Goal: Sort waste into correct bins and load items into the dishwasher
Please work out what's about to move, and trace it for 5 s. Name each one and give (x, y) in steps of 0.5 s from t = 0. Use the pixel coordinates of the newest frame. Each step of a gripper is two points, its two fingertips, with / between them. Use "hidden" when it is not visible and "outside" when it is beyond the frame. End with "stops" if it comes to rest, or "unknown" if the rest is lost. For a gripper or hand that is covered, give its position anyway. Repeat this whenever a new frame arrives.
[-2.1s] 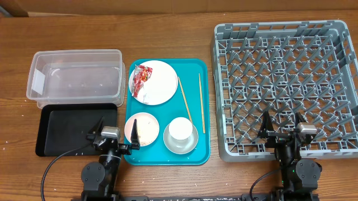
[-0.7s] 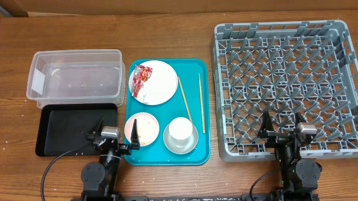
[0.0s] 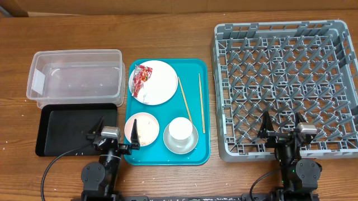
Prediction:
white cup: (181, 130) (181, 130) (181, 130) (181, 130) (181, 130) (189, 119) (199, 102) (202, 100) (244, 107) (262, 117) (252, 119)
robot's left gripper: (105, 117)/(135, 120) (119, 113)/(147, 124) (128, 100)/(154, 110) (172, 120)/(194, 123) (171, 122)/(174, 122) (177, 116)/(177, 116) (183, 96)/(183, 96) (184, 97)/(184, 97) (178, 93)/(187, 94) (174, 95)/(186, 94) (173, 95)/(186, 94)
robot's right gripper: (266, 112)/(296, 113) (255, 115)/(281, 111) (267, 109)/(296, 109) (255, 109)/(280, 112) (254, 107)/(279, 112) (251, 108)/(275, 111) (215, 123)/(221, 105) (203, 117)/(206, 105) (248, 116)/(260, 119) (256, 121)/(271, 126) (255, 120)/(272, 124)

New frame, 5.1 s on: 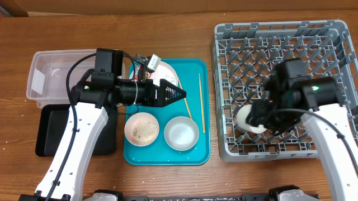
white cup: (251, 119) (239, 124) stops
crumpled white napkin: hidden (158, 86) hidden hidden hidden (78, 83) (73, 84) (68, 86) hidden (68, 86) (68, 86)
red wrapper: (141, 79) (141, 79) hidden hidden hidden (141, 79) (140, 83) (138, 88) (96, 68) hidden (101, 79)
robot's left gripper: (172, 95)/(185, 94) (173, 100)/(187, 99) (145, 95)/(167, 94) (149, 94)/(163, 94) (144, 72)/(144, 72) (74, 63)/(76, 62) (134, 71)/(155, 75) (140, 89)/(140, 89) (90, 64)/(101, 62) (123, 85)/(145, 84) (155, 122)/(165, 121)
robot's right gripper: (248, 123)/(264, 125) (234, 123)/(262, 126) (234, 93)/(264, 95) (231, 95)/(260, 97) (231, 95)/(260, 97) (231, 95)/(260, 98) (231, 95)/(260, 98) (231, 95)/(260, 97) (231, 95)/(260, 98) (232, 97)/(261, 100) (232, 98)/(261, 100)

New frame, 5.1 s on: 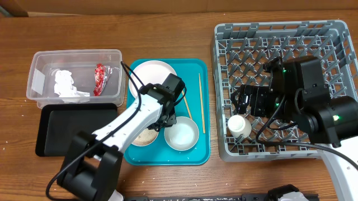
pink bowl: (142, 129) (133, 123) (117, 117) (109, 119) (110, 117) (110, 123) (117, 125) (142, 130) (146, 133) stops
rice grains: (144, 132) (132, 127) (112, 123) (101, 138) (101, 139) (101, 140) (100, 138) (99, 133) stops
robot's left gripper: (155, 124)/(164, 122) (155, 126)/(155, 126) (127, 112)/(127, 112) (109, 112)/(109, 112) (109, 111)/(109, 111) (109, 115)/(109, 115) (123, 115)/(123, 115) (161, 128)/(161, 128) (144, 129)/(166, 127) (128, 99)/(164, 96) (128, 95)/(164, 93)

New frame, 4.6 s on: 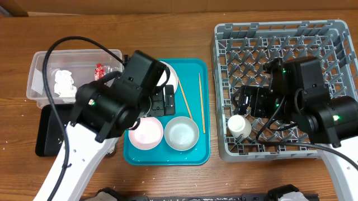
robot's left gripper: (134, 102)/(169, 99) (130, 78)/(167, 78) (92, 62)/(133, 70) (101, 98)/(136, 107) (101, 108)/(136, 116) (106, 110)/(139, 117) (112, 116)/(142, 122) stops
robot's right gripper: (232, 99)/(261, 102) (232, 99)/(261, 102) (232, 99)/(261, 102) (232, 99)/(261, 102) (232, 99)/(261, 102) (232, 99)/(261, 102) (232, 99)/(261, 102) (232, 99)/(261, 102) (232, 99)/(261, 102) (232, 99)/(261, 102) (226, 96)/(254, 98)

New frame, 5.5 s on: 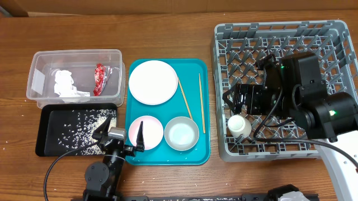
light grey bowl: (181, 133) (181, 133) (181, 133) (181, 133) (181, 135) (182, 137) (185, 133) (218, 105) (271, 63) (313, 63) (307, 71)
robot's right gripper: (224, 97)/(251, 98) (224, 97)/(251, 98) (215, 106)/(242, 107) (192, 125)/(210, 122) (194, 136)/(207, 132) (196, 134)/(200, 132) (201, 132)/(201, 132) (214, 121)/(214, 121) (276, 69)/(276, 69) (326, 76)/(326, 76) (300, 81)/(301, 81)

